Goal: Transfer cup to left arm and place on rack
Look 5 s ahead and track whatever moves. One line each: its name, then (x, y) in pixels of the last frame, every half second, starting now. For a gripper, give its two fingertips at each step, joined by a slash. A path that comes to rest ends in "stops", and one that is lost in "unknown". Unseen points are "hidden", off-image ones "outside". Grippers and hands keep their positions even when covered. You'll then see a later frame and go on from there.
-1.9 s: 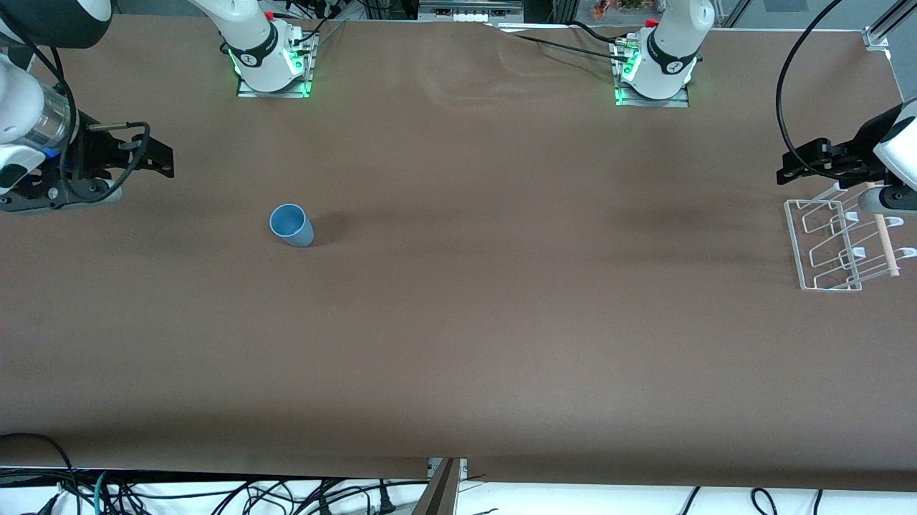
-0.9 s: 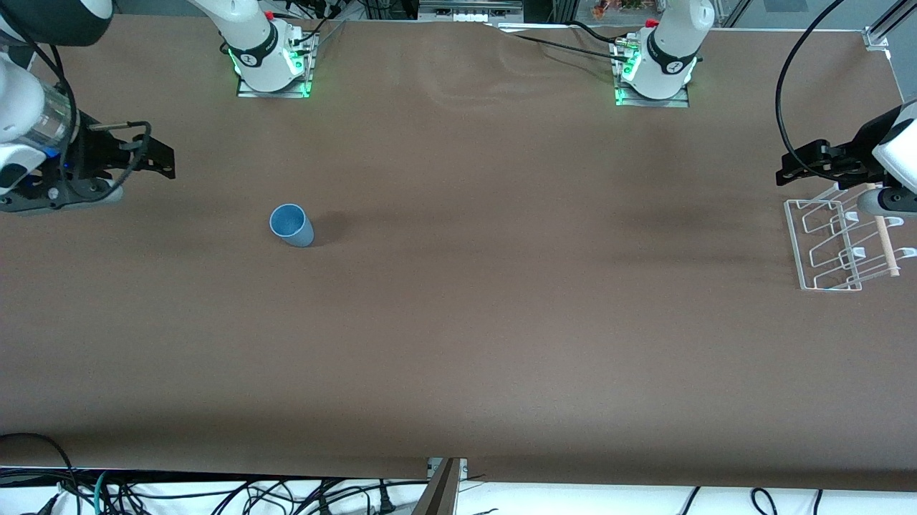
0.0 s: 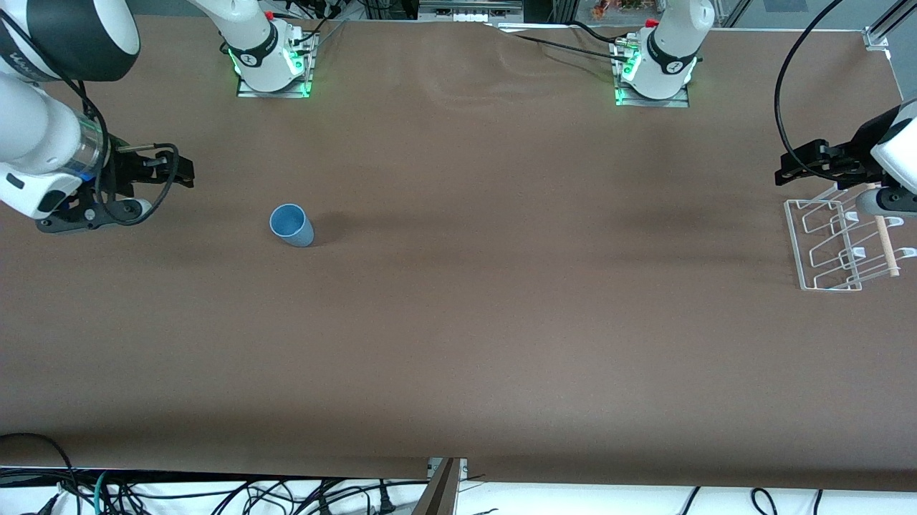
blue plastic cup: (291, 225) (291, 225) (291, 225) (292, 225) (292, 225) (310, 217) (342, 204) (439, 194) (538, 187) (579, 182) (580, 185)
robot's left gripper: (779, 178)/(835, 182) (774, 178)/(830, 182) (774, 178)/(830, 182) (772, 178)/(829, 182) (759, 176)/(816, 183) (744, 177)/(796, 186) (728, 169)/(769, 195) (683, 168)/(707, 211) (637, 173)/(650, 222) (627, 176)/(627, 226) (621, 170)/(615, 219)
robot's right gripper: (130, 189)/(186, 180) (191, 220)/(238, 210) (216, 227)/(258, 219) (232, 230)/(271, 222) (248, 230)/(278, 225) (274, 223)/(275, 223) (308, 202)/(310, 202) (426, 183)/(427, 184) (530, 171)/(531, 172) (561, 166)/(562, 167) (562, 166)/(563, 167)

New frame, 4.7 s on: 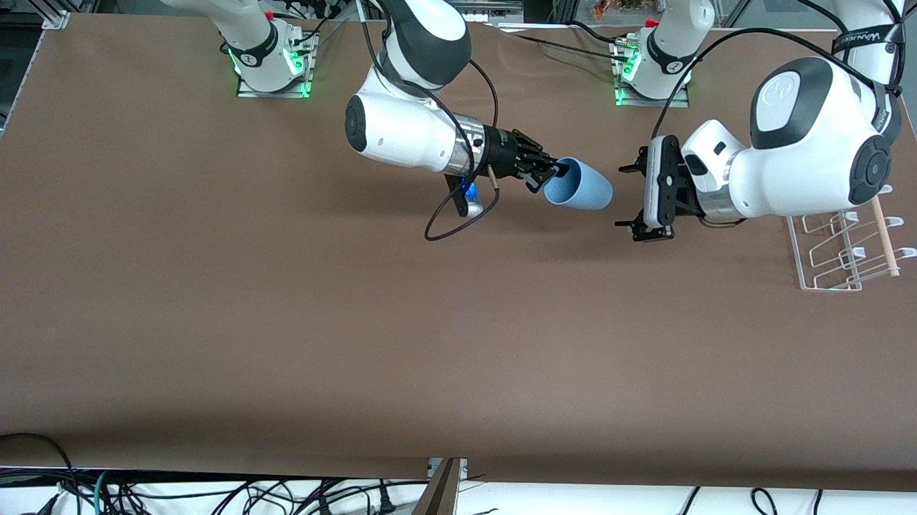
blue plastic cup: (579, 185) (580, 185) (580, 183) (580, 182) (601, 183) (623, 185) (646, 187) hidden hidden hidden hidden
robot's left gripper: (623, 172)/(620, 222) (615, 165)/(608, 213) (606, 161)/(599, 209) (589, 170)/(586, 209) (589, 172)/(586, 208) (595, 169)/(592, 204) (650, 172)/(649, 208) (745, 177)/(747, 211) (885, 182)/(893, 217) outside outside
robot's right gripper: (561, 166)/(562, 168) (562, 166)/(563, 167) (562, 165)/(563, 167) (563, 163)/(564, 165) (563, 163)/(564, 165) (554, 160)/(564, 176) (496, 161)/(516, 200) (377, 132)/(406, 166) (273, 107)/(314, 121) (186, 137)/(236, 135) (152, 177)/(208, 168)

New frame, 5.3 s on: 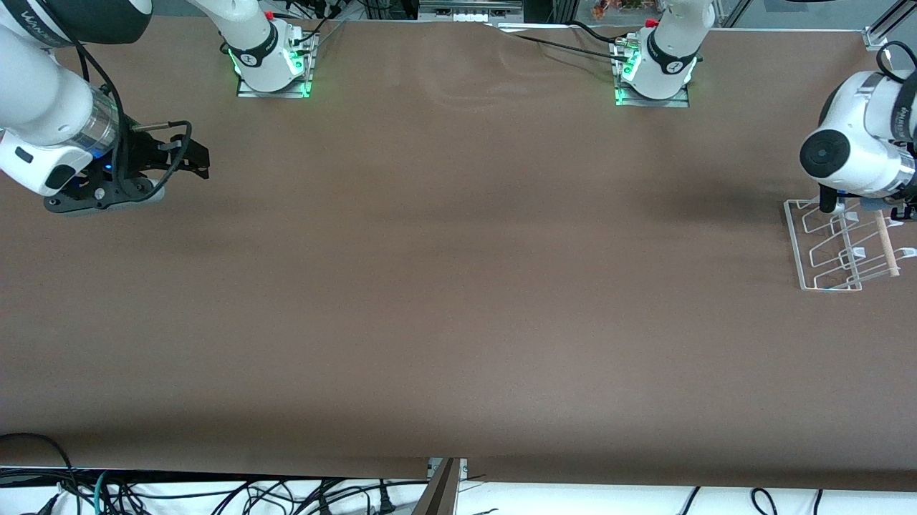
blue plastic cup: (890, 196) (886, 199) (882, 205) (880, 205) (879, 205) (874, 209) (834, 222) stops
robot's left gripper: outside outside (916, 190)/(914, 220) outside (914, 191)/(913, 220) (904, 194)/(903, 222) (905, 190)/(905, 227) (899, 186)/outside (879, 179)/outside (850, 167)/(907, 188) (808, 166)/(866, 180)
robot's right gripper: (145, 181)/(202, 172) (129, 183)/(188, 175) (141, 199)/(199, 189) (122, 200)/(181, 193) stops

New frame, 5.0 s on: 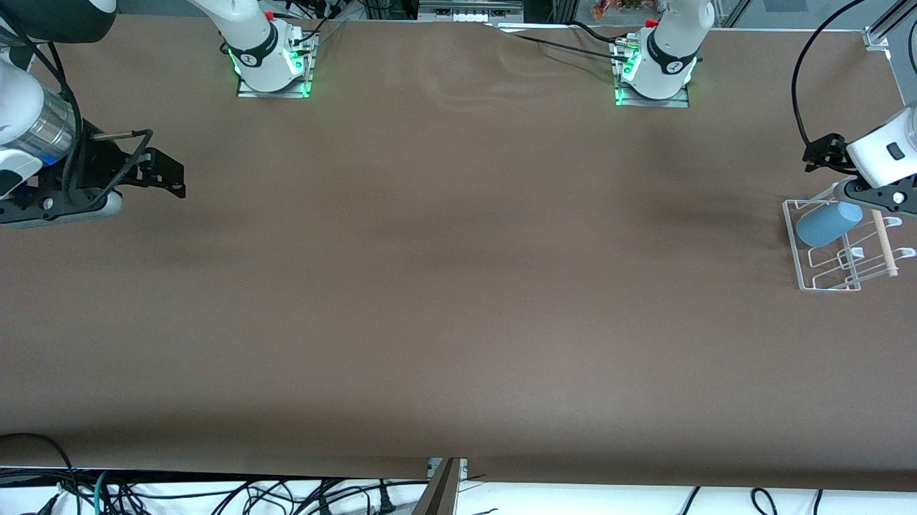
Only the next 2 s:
robot's left gripper: (811, 167)/(869, 181) (763, 169)/(817, 175) (781, 172)/(837, 171) (780, 155)/(838, 155) (776, 144)/(835, 145)

